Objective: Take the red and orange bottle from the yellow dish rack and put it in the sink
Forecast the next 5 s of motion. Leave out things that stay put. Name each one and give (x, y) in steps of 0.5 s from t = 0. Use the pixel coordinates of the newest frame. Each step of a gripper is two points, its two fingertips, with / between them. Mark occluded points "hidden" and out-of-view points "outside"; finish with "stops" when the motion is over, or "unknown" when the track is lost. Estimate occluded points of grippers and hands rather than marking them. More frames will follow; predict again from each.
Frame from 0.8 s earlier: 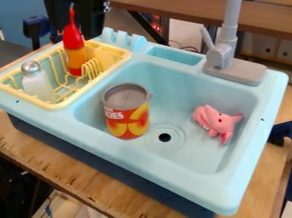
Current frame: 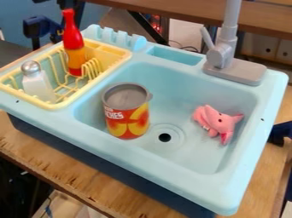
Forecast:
red and orange bottle: (74, 46) (74, 46) (74, 46) (71, 46) (71, 21) (118, 26) (158, 74) (174, 114) (180, 135) (183, 139) (183, 140)
black robot gripper: (38, 1)/(71, 9) (48, 12)/(72, 21) (53, 19)/(74, 26) (55, 24)/(73, 30) outside (125, 0)/(142, 7) (151, 45)/(170, 52) (169, 87)/(188, 96) (175, 111)/(195, 122) (172, 101)/(203, 123) (183, 84)/(222, 106)

